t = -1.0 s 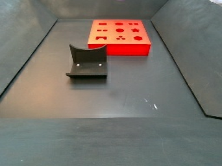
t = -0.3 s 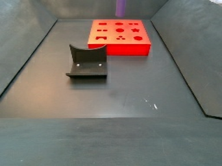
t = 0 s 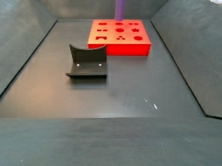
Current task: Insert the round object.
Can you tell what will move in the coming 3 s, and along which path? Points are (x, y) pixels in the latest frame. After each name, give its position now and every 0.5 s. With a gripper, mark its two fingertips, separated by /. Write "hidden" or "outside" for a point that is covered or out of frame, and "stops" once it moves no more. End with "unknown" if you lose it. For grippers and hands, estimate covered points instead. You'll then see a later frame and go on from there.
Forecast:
purple round peg: (120, 10) (124, 13) (123, 15) (122, 15) (122, 16) (124, 18) (124, 19)
robot gripper: outside outside outside outside outside (120, 7)/(131, 7) (119, 11)/(130, 11)

